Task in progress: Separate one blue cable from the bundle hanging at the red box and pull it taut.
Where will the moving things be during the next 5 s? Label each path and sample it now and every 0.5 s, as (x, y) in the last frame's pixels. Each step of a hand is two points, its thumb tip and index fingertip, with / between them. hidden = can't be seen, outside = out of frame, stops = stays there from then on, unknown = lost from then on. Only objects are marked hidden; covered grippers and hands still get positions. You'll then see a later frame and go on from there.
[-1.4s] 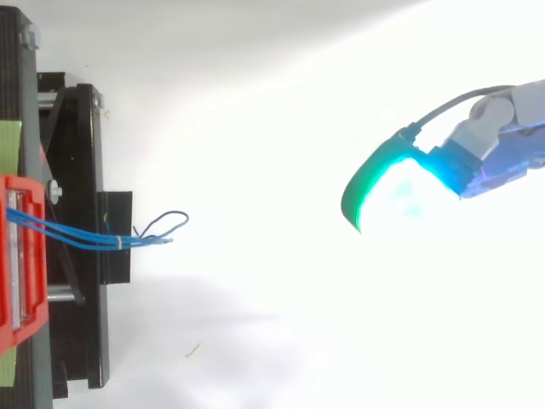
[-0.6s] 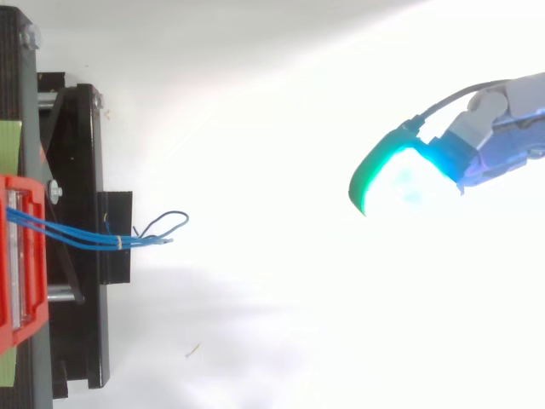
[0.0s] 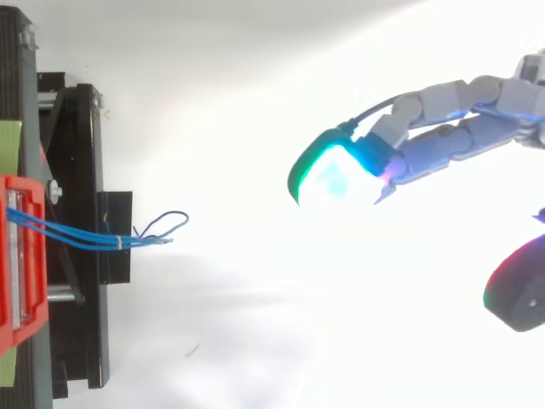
five-fingered robot hand: (481, 293)/(312, 210) (418, 254)/(280, 181) (356, 215)/(249, 152) (303, 184)/(221, 127) (290, 185)/(210, 116) (288, 186)/(207, 114) (274, 198)/(199, 124) (228, 219)/(165, 165) (196, 246)/(135, 207) (188, 277)/(115, 245) (181, 292)/(102, 266)

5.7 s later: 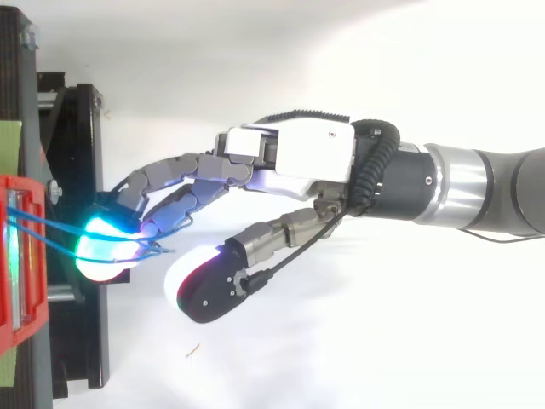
blue cable with looped end: (108, 238) (110, 238) (117, 235) (126, 233) (136, 226) (137, 225) (137, 225) (138, 226) (139, 227) (134, 228) (126, 227)
long blue cable: (100, 236) (101, 236) (108, 231) (117, 228) (126, 225) (127, 223) (127, 223) (127, 224) (129, 225) (124, 226) (117, 228)
blue cable with yellow band: (89, 257) (89, 258) (93, 258) (99, 259) (104, 259) (105, 257) (104, 263) (104, 264) (103, 271) (95, 287) (92, 286)
five-fingered robot hand: (170, 300)/(95, 279) (163, 296)/(100, 281) (160, 290)/(115, 283) (159, 286)/(133, 289) (164, 284)/(138, 287) (156, 274)/(144, 283) (170, 302)/(147, 282) (170, 301)/(152, 284) (171, 309)/(153, 286) (180, 313)/(145, 285) (169, 298)/(136, 283)

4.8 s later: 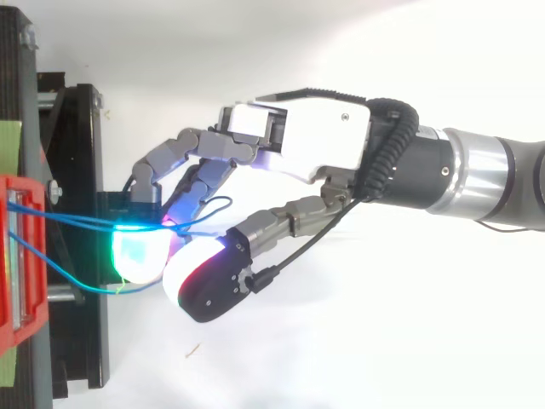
blue cable with looped end: (127, 228) (123, 226) (128, 224) (135, 215) (141, 189) (143, 182) (146, 175) (149, 173) (153, 179) (155, 183) (149, 183)
long blue cable: (118, 226) (116, 230) (123, 232) (132, 224) (139, 206) (143, 205) (147, 204) (152, 206) (156, 212) (158, 217) (153, 217)
five-fingered robot hand: (169, 296)/(139, 283) (168, 301)/(133, 283) (169, 310)/(130, 285) (165, 302)/(128, 273) (168, 258)/(130, 244) (163, 242)/(134, 237) (159, 226)/(138, 231) (158, 221)/(143, 230) (162, 233)/(149, 238) (164, 239)/(154, 244) (157, 223)/(152, 244)

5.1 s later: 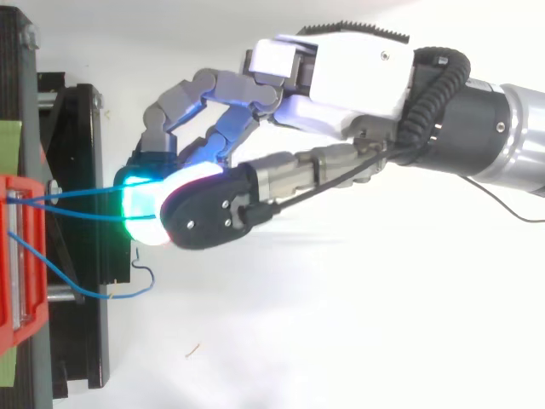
blue cable with looped end: (148, 183) (143, 182) (144, 184) (145, 186) (143, 190) (142, 192) (143, 193) (146, 193) (158, 191) (169, 188) (168, 182)
long blue cable: (152, 217) (147, 226) (148, 229) (149, 233) (146, 247) (145, 250) (145, 252) (146, 254) (154, 249) (165, 239) (165, 239)
five-fingered robot hand: (156, 220)/(152, 245) (169, 257)/(146, 242) (167, 256)/(149, 244) (169, 265)/(152, 246) (189, 289)/(154, 249) (180, 277)/(158, 251) (182, 281)/(154, 253) (183, 282)/(149, 254) (182, 285)/(150, 258) (185, 283)/(153, 256) (188, 266)/(158, 244)

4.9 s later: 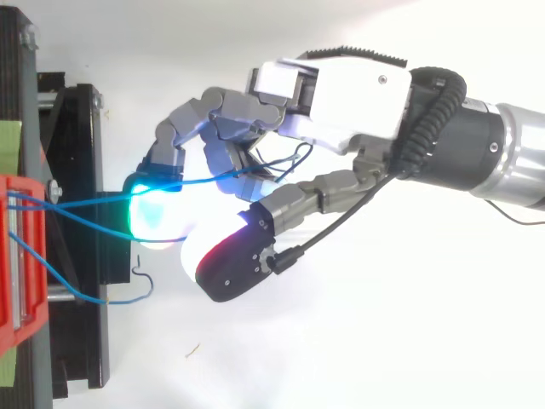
blue cable with looped end: (168, 185) (167, 172) (167, 157) (170, 138) (163, 134) (153, 132) (143, 131) (149, 139) (154, 148) (158, 129) (161, 127)
long blue cable: (164, 241) (167, 229) (169, 218) (169, 212) (154, 229) (135, 250) (117, 272) stops
five-fingered robot hand: (187, 273)/(155, 249) (191, 237)/(168, 223) (193, 202)/(178, 200) (189, 174)/(172, 189) (187, 173)/(164, 186) (186, 179)/(156, 186) (185, 184)/(148, 185) (194, 189)/(156, 187) (203, 195)/(164, 188) (213, 159)/(176, 167) (218, 136)/(183, 162)

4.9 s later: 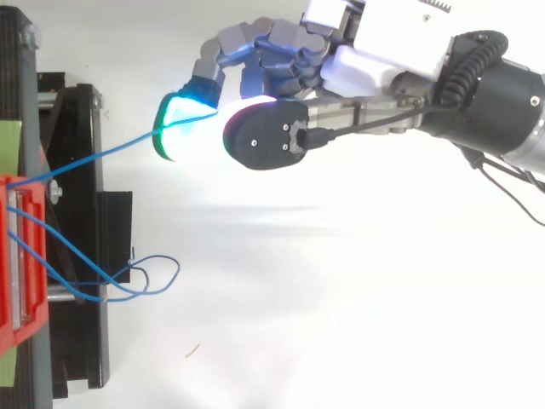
blue cable with looped end: (162, 128) (159, 125) (157, 123) (155, 120) (152, 118) (153, 124) (154, 131) (155, 137) (159, 141) (163, 142) (164, 131)
five-fingered robot hand: (219, 139)/(183, 164) (212, 126)/(181, 157) (208, 129)/(179, 152) (204, 132)/(177, 148) (199, 135)/(175, 143) (190, 137)/(169, 152) (181, 140)/(164, 161) (175, 140)/(161, 170) (181, 128)/(167, 177) (187, 125)/(173, 179) (191, 138)/(174, 164)

